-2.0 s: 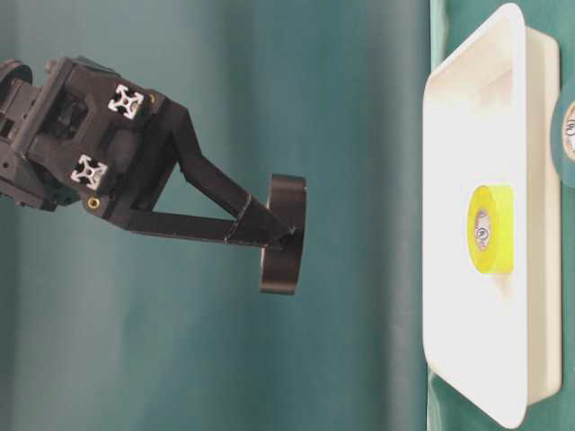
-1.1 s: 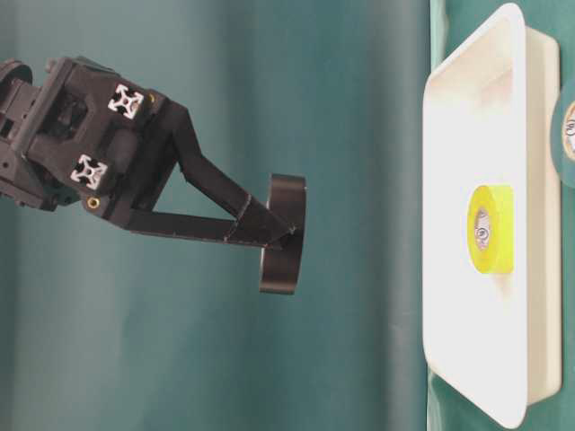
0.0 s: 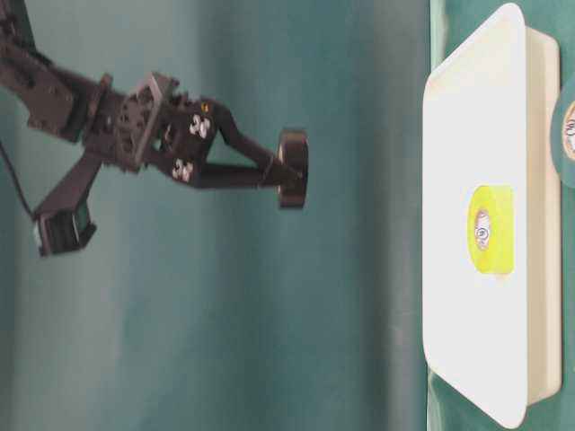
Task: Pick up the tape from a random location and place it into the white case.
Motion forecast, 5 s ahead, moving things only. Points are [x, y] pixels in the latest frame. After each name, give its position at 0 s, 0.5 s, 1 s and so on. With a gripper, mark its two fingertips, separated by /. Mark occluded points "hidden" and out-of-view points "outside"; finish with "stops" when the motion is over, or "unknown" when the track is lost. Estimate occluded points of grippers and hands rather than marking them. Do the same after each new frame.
black tape roll: [292, 169] [290, 138] [289, 135] [290, 134] [293, 133] [369, 132] [467, 131] [479, 129] [488, 127] stops
robot's right gripper: [287, 188]/[284, 179] [284, 154]/[281, 146] [284, 155]/[282, 146] [284, 155]/[282, 147] [284, 155]/[282, 146] [389, 155]/[381, 148] [479, 155]/[468, 147] [493, 163]/[459, 136] [372, 147]/[352, 122] [282, 123]/[270, 100] [277, 147]/[268, 132]

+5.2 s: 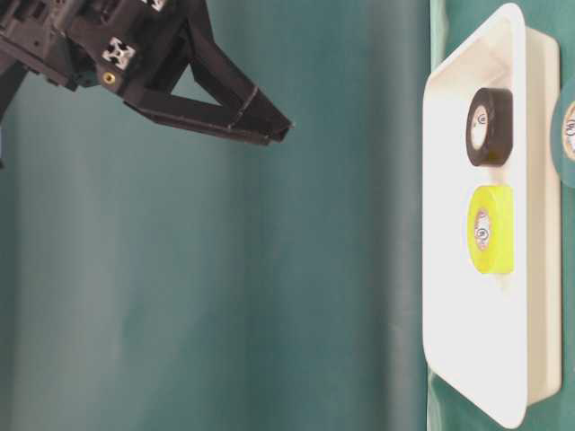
robot's left gripper: outside outside outside outside outside outside outside outside [268, 377]/outside [309, 378]/outside [355, 401]/outside
robot's right gripper: [277, 145]/[269, 139] [210, 78]/[221, 90] outside outside outside outside outside outside outside stops

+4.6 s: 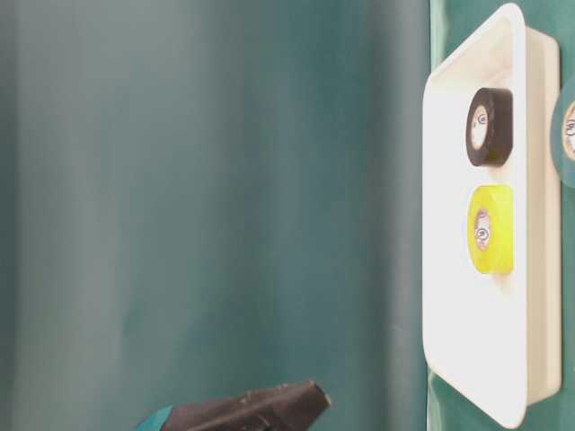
robot's left gripper: [316, 388]/outside [353, 398]/outside [343, 383]/outside [340, 375]/outside [408, 375]/outside outside outside outside outside outside outside

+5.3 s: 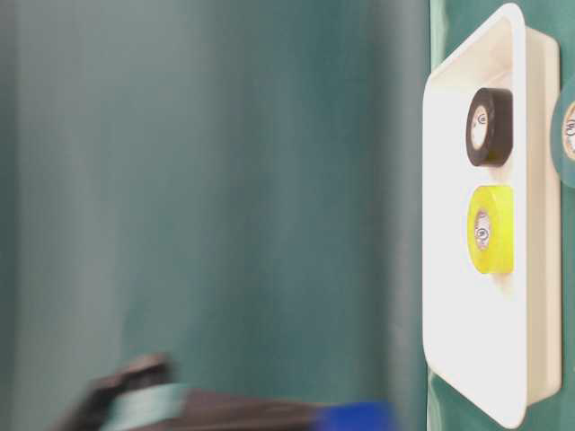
blue tape roll: [357, 426] [148, 429] [146, 429] [146, 429] [165, 427] [213, 381] [250, 356] [263, 354] [274, 312] [280, 305] [289, 309]
robot's left gripper: outside outside outside outside outside [233, 349]/[234, 366] [246, 339]/[248, 341] [258, 354]/[260, 353] [265, 300]/[268, 298] [273, 300]/[275, 299] [274, 301]/[276, 299]

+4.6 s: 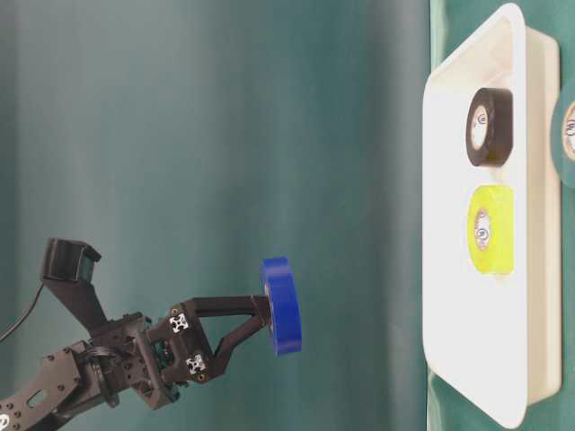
blue tape roll: [281, 306] [291, 309] [301, 312] [366, 318] [460, 327] [480, 328] [492, 320] stops
robot's left gripper: [272, 300]/[275, 299] [274, 302]/[277, 300] [275, 302]/[277, 301] [353, 312]/[359, 310] [451, 325]/[460, 324] [456, 325]/[466, 323] [443, 326]/[480, 320] [354, 320]/[377, 313] [306, 325]/[323, 319] [330, 301]/[356, 319] [331, 293]/[360, 317]

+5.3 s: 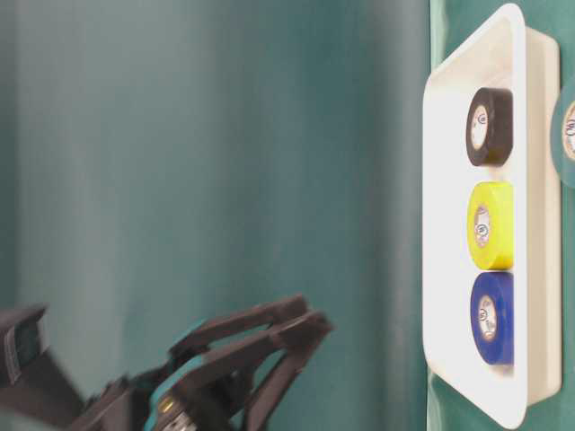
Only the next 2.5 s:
robot's left gripper: [292, 299]/[313, 324] [194, 346]/[190, 389] [145, 408]/outside [160, 395]/outside [171, 406]/outside [194, 406]/outside
robot's right gripper: outside outside outside outside/[215, 25] outside/[216, 25] outside/[226, 27]

